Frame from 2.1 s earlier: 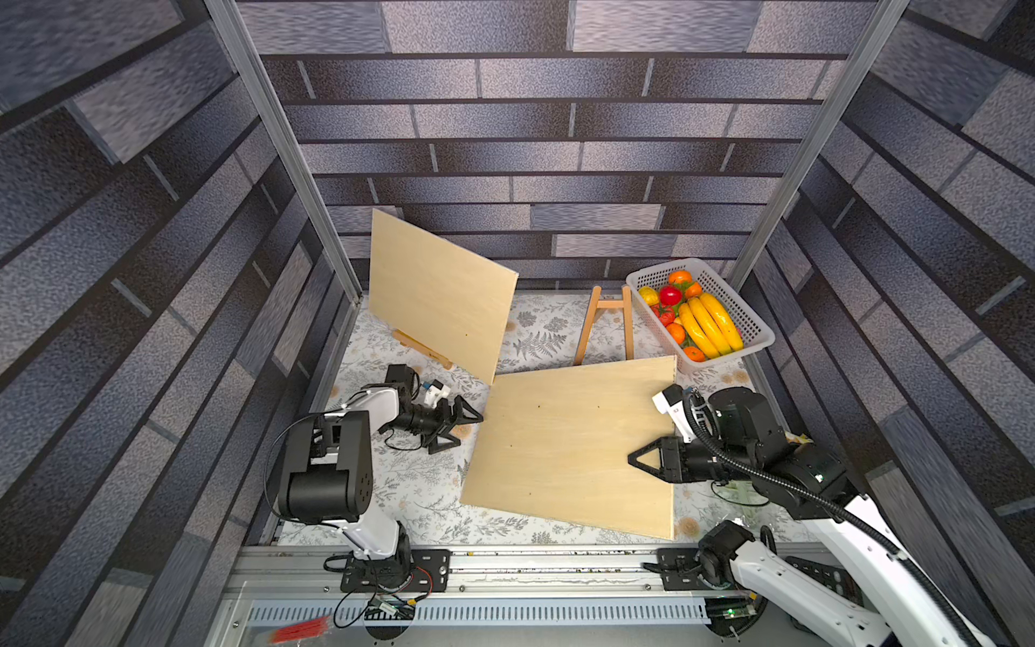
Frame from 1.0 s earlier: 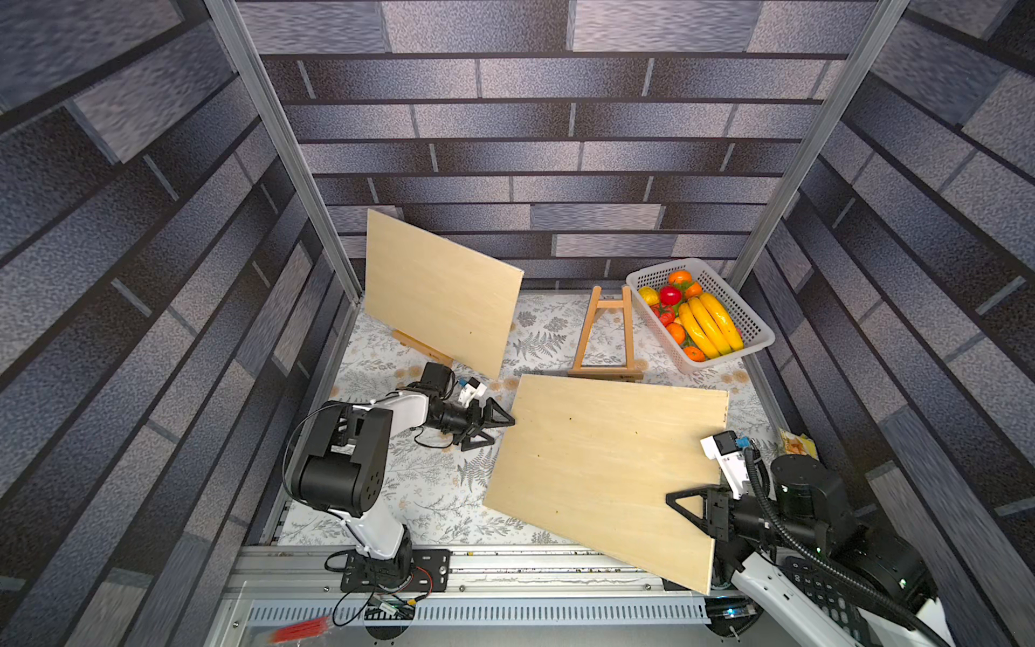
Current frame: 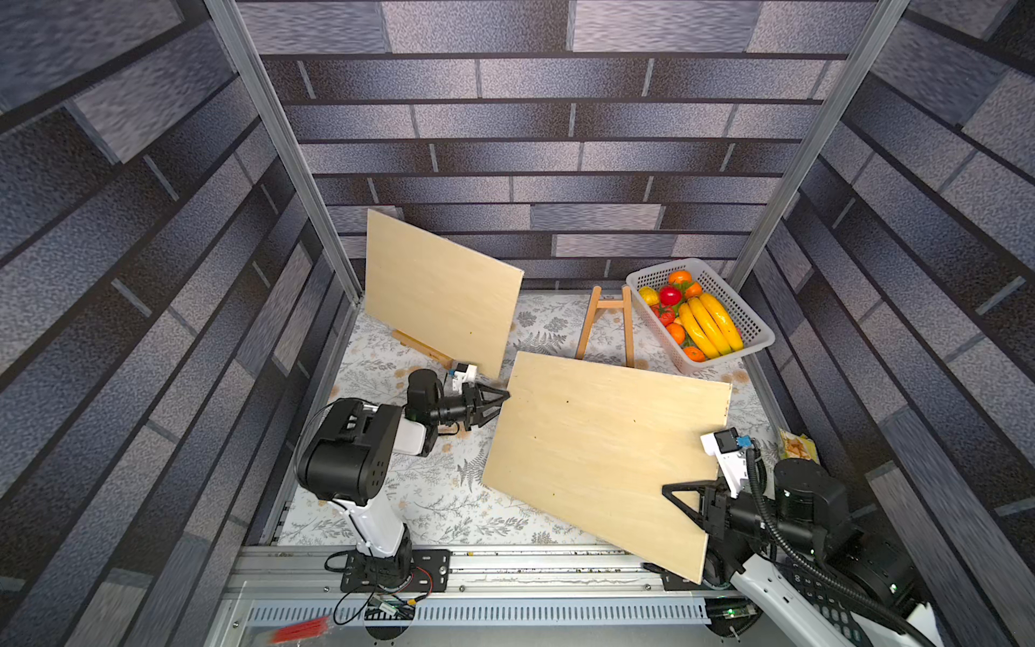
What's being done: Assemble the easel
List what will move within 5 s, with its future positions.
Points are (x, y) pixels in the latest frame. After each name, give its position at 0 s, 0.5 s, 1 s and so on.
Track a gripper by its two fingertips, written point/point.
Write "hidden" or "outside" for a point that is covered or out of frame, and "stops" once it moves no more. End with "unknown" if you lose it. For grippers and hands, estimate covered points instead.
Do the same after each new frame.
large plywood board: (610, 451) (611, 452) (616, 445) (612, 443) (610, 428) (598, 382) (577, 354) (553, 343) (547, 323) (585, 304) (584, 322)
robot's left gripper: (508, 405)/(510, 395) (508, 417)/(515, 406) (517, 386)/(519, 374) (518, 368)/(517, 359) (510, 357)/(509, 353) (495, 314)/(494, 313) (480, 294)/(481, 295) (456, 284)/(458, 280) (447, 264)/(447, 260) (470, 256)/(472, 251) (565, 306)/(565, 306)
robot's right gripper: (662, 490)/(667, 488) (661, 500)/(665, 496) (664, 494)/(668, 490) (671, 496)/(672, 492) (674, 480)/(677, 476) (659, 437)/(663, 431) (639, 410)/(644, 404) (614, 387)/(617, 384) (610, 367)/(612, 364) (638, 355)/(642, 347) (636, 357)/(641, 350)

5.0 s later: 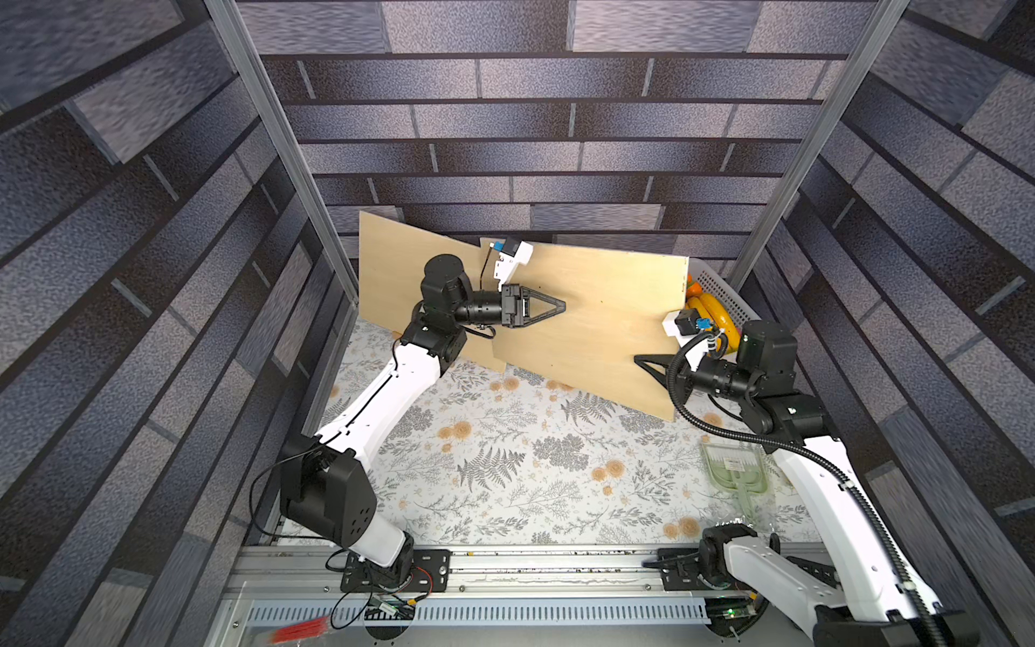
large plywood board: (584, 322) (608, 317) (621, 336) (624, 336) (634, 335) (638, 338) (636, 346) (629, 355) (621, 370) (615, 391) (605, 405)
robot's left gripper: (565, 306)/(565, 306) (529, 286)/(532, 285) (485, 277)/(494, 276) (486, 290)/(495, 289) (484, 292)/(493, 290) (488, 291)/(498, 288) (536, 260)/(555, 265) (567, 293)/(582, 317) (564, 271)/(580, 303) (577, 324)/(583, 354) (579, 349)/(581, 370)
robot's right gripper: (636, 357)/(641, 350) (654, 361)/(659, 352) (673, 383)/(678, 376) (674, 373)/(680, 366) (680, 370)/(686, 364) (681, 383)/(688, 376) (684, 379)/(690, 373) (680, 396)/(685, 388) (675, 416)/(680, 407) (674, 429)/(678, 419) (673, 440)/(677, 429)

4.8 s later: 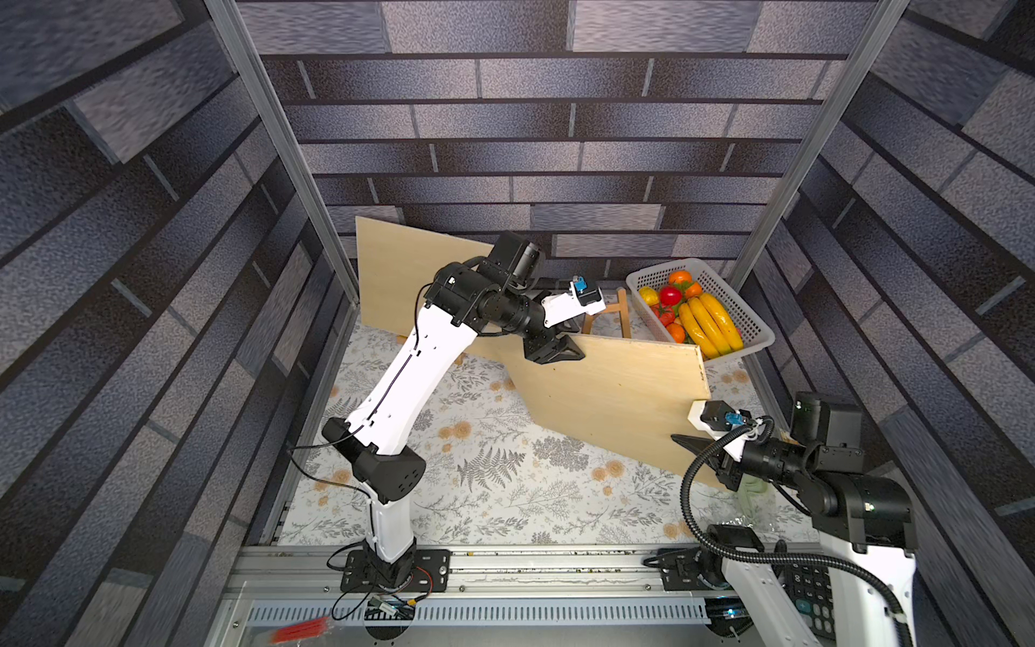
large plywood board: (611, 400) (595, 412) (575, 428) (552, 449) (558, 450) (556, 451) (555, 448) (555, 448) (556, 447) stops
robot's left gripper: (578, 334)/(583, 359) (565, 385)/(564, 395) (578, 400)/(579, 406) (582, 400)/(583, 403) (588, 402)/(589, 404) (586, 400)/(588, 403) (586, 399)/(587, 402) (587, 400)/(588, 403) (588, 402)/(589, 405) (584, 404)/(593, 424) (520, 407)/(532, 428)
robot's right gripper: (673, 435)/(677, 424) (665, 445)/(668, 433) (668, 445)/(695, 399) (688, 387)/(729, 380) (674, 355)/(695, 338) (639, 388)/(640, 358) (649, 425)/(647, 392) (642, 401)/(640, 366) (639, 415)/(634, 392) (641, 421)/(640, 417) (648, 422)/(648, 418)

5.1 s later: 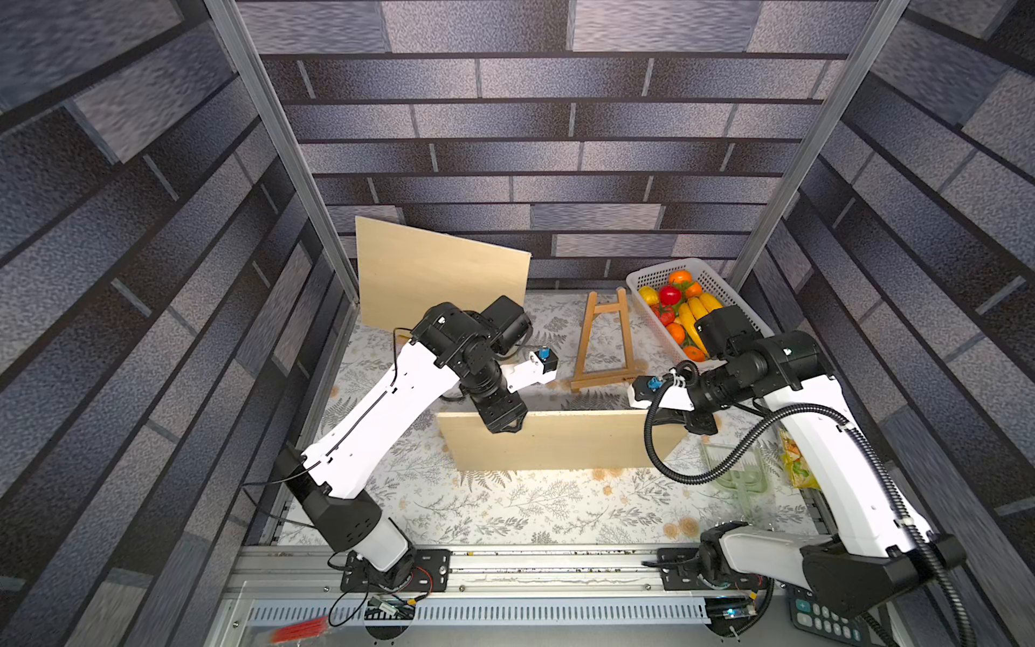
large plywood board: (561, 440) (566, 438) (580, 407) (595, 375) (602, 365) (602, 364) (603, 357) stops
robot's left gripper: (505, 410)/(517, 430) (495, 429)/(495, 433) (514, 370)/(516, 376) (531, 357)/(532, 363) (534, 354)/(536, 360) (538, 354)/(540, 360) (543, 342)/(545, 350) (547, 342)/(549, 351) (550, 345)/(554, 353) (558, 346)/(560, 348) (561, 344)/(563, 346)
robot's right gripper: (650, 421)/(649, 418) (656, 413)/(655, 409) (683, 369)/(682, 364) (694, 353)/(693, 349) (690, 348)/(690, 343) (691, 355)/(691, 349) (693, 349)/(694, 342) (693, 349)/(693, 342) (696, 345)/(697, 333) (697, 321)/(715, 285) (668, 317)/(717, 304)

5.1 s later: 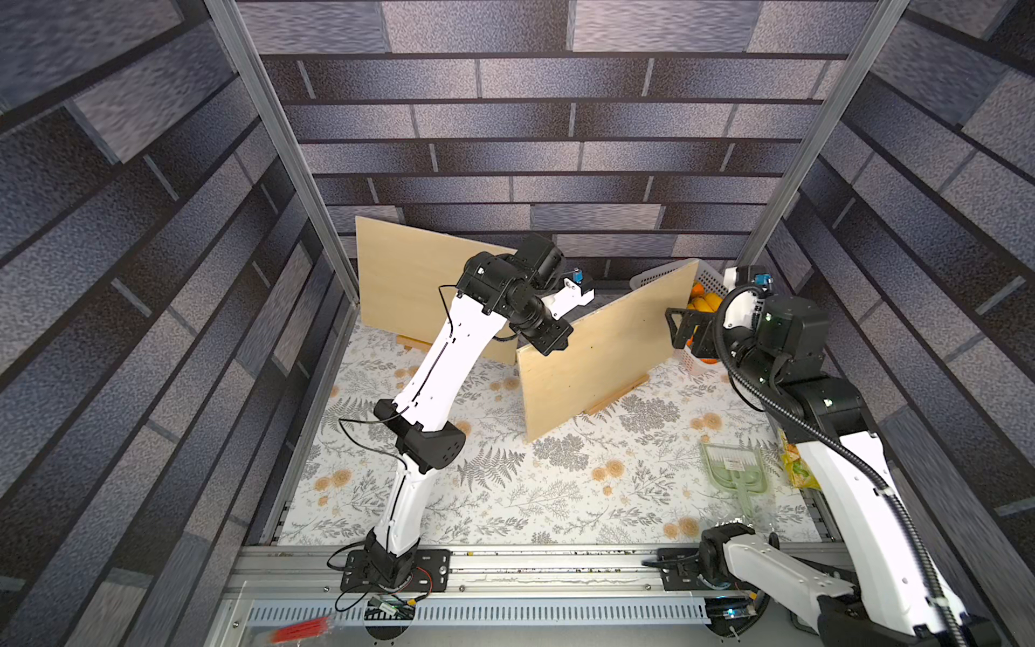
large plywood board: (603, 349) (603, 356) (603, 361) (592, 369) (580, 378) (570, 384) (569, 383) (563, 377) (585, 394) (627, 430) (624, 447)
small wooden easel: (603, 356) (603, 356) (603, 357) (595, 354) (586, 351) stops
robot's left gripper: (562, 345)/(565, 347) (568, 348)/(570, 351) (573, 352)/(575, 354) (561, 342)/(577, 354) (517, 328)/(538, 334) (491, 345)/(512, 346) (487, 382)/(507, 379) (482, 381)/(502, 378) (479, 389)/(500, 386) (482, 383)/(502, 381) (489, 383)/(509, 381)
robot's right gripper: (665, 312)/(709, 315) (640, 271)/(670, 304) (624, 299)/(647, 322) (625, 307)/(635, 319) (626, 325)/(626, 326) (617, 351)/(636, 368) (600, 418)/(622, 448) (595, 390)/(596, 392) (610, 408)/(610, 410) (663, 424)/(665, 426) (681, 469)/(683, 472)

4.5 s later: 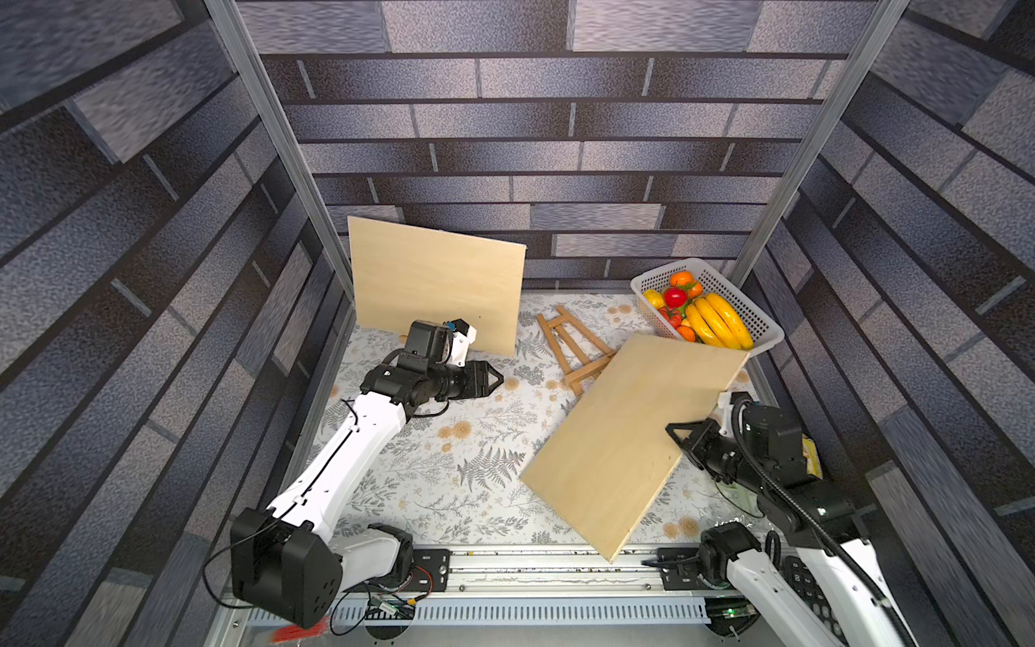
large plywood board: (631, 433) (624, 448) (611, 453) (604, 462) (603, 463) (603, 464) (606, 466) (613, 471) stops
small wooden easel: (579, 348) (580, 349) (574, 348) (571, 345) (571, 345) (571, 345) (569, 345) (578, 347) (585, 344) (566, 355) (527, 390)
green item in clear packet: (737, 476) hidden hidden (739, 467) (739, 467) (739, 467) (742, 471) (753, 484) (757, 490) stops
robot's left gripper: (483, 383)/(503, 380) (490, 383)/(509, 382) (489, 390)/(510, 387) (493, 392)/(513, 388) (484, 384)/(504, 377) (470, 384)/(490, 374) (462, 396)/(483, 386) (459, 398)/(480, 387) (495, 376)/(525, 370) (493, 363)/(531, 360) (400, 400)/(444, 385)
robot's right gripper: (668, 428)/(670, 430) (679, 467)/(681, 470) (654, 454)/(658, 461) (658, 479)/(676, 511) (637, 401)/(668, 437) (582, 337)/(607, 356) (585, 351)/(602, 364) (607, 364)/(612, 368) (619, 342)/(623, 348) (588, 373)/(591, 379) (533, 410)/(538, 415)

